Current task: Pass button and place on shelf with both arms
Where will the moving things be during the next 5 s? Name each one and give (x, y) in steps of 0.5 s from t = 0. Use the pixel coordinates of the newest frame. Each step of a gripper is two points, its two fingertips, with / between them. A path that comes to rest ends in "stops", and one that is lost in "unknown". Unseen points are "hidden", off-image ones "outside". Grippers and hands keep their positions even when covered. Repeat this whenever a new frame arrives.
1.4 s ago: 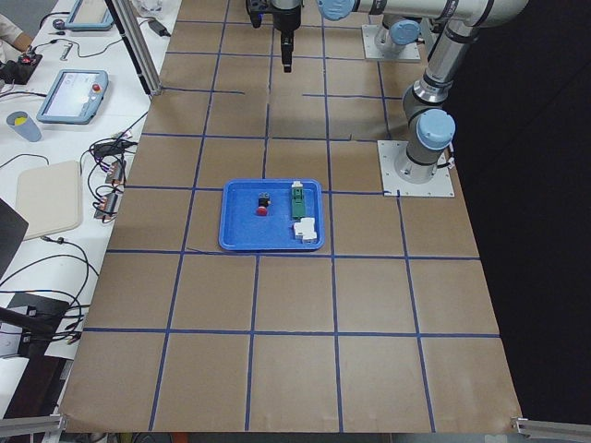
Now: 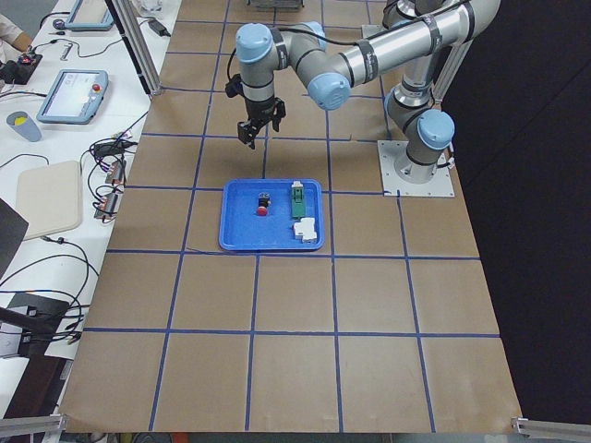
red and black push button: (263, 204) (263, 204) (263, 204) (262, 200) (258, 184) (254, 168) (251, 156) hidden hidden hidden hidden
robot's left gripper: (252, 156)/(275, 142) (251, 190)/(278, 183) (247, 199)/(273, 199) (251, 209)/(275, 209) (258, 211)/(271, 211) (256, 197)/(267, 198) (247, 148)/(258, 149) (249, 93)/(259, 93) (256, 50)/(266, 51) (263, 26)/(273, 26) (274, 11)/(284, 11)

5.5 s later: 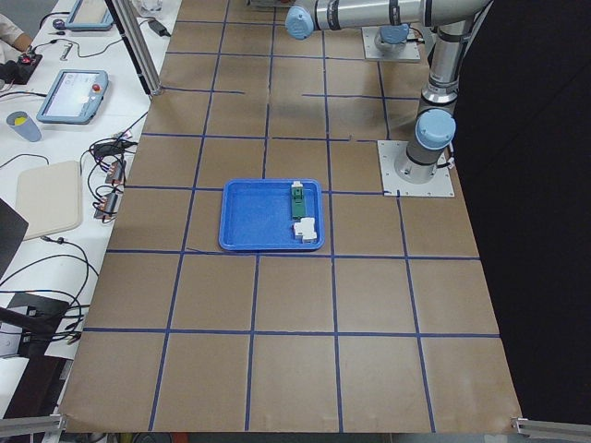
robot's left gripper: (279, 3)/(290, 3) (280, 2)/(290, 3) (280, 2)/(291, 2) (280, 1)/(291, 1) (281, 0)/(291, 1) (282, 0)/(292, 0) outside outside outside (276, 14)/(300, 11) (278, 41)/(298, 31)

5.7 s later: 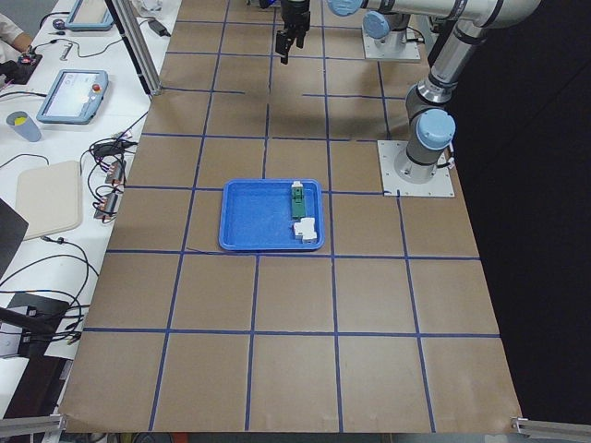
robot's left gripper: (285, 64)/(299, 50) (289, 71)/(293, 55) (286, 66)/(284, 48) stops

